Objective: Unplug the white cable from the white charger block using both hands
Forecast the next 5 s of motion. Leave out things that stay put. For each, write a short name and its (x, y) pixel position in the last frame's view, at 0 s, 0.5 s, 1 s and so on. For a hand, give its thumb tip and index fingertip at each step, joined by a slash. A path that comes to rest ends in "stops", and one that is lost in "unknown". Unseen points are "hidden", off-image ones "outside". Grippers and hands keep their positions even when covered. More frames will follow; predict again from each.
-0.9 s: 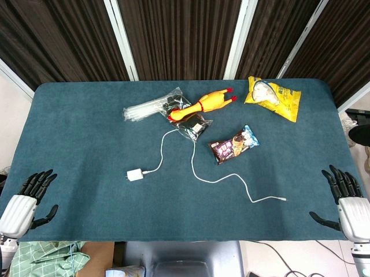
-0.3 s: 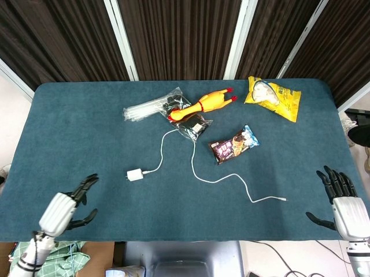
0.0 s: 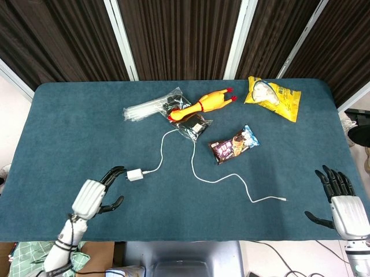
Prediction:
white charger block: (135, 175) (135, 175) (135, 175) (135, 175) (135, 175) (138, 178) (146, 186) (156, 194) (162, 196) stops
white cable: (201, 169) (201, 169) (201, 169) (201, 169) (200, 169) (201, 170) (203, 174) (206, 179) (207, 181) stops
left robot hand: (123, 197)/(125, 170) (135, 189)/(139, 167) (138, 185)/(141, 164) (137, 182)/(139, 166) (137, 181)/(137, 166) (140, 183)/(139, 169) (148, 191)/(148, 177) (158, 200)/(159, 185) (163, 202)/(165, 187) stops
right robot hand: (305, 212)/(316, 171) (305, 211)/(314, 170) (308, 211)/(319, 169) (309, 210)/(320, 169) (309, 210)/(321, 168) (304, 209)/(315, 168) (273, 202)/(278, 167) (228, 193)/(226, 171) (202, 194)/(200, 179) (186, 199)/(184, 186) (174, 199)/(172, 190)

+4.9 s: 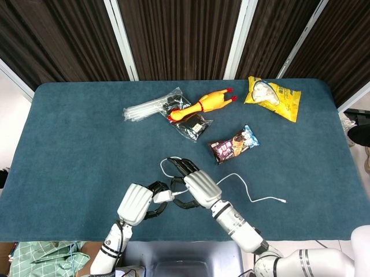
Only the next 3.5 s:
white charger block: (164, 197) (162, 197) (163, 196) (161, 193) (151, 188) (147, 185) (150, 185) (150, 185)
white cable: (208, 182) (208, 182) (208, 182) (210, 181) (218, 177) (224, 172) (226, 169) (227, 170)
left robot hand: (166, 203)/(167, 188) (165, 203)/(166, 188) (165, 202)/(166, 187) (163, 199)/(164, 184) (152, 193)/(154, 180) (146, 190)/(151, 176) (144, 190)/(152, 170) (142, 190)/(150, 166)
right robot hand: (174, 200)/(172, 189) (173, 197)/(173, 191) (175, 195)/(175, 190) (183, 191)/(183, 186) (209, 179)/(210, 174) (227, 172)/(226, 161) (234, 173)/(231, 151) (240, 176)/(236, 147)

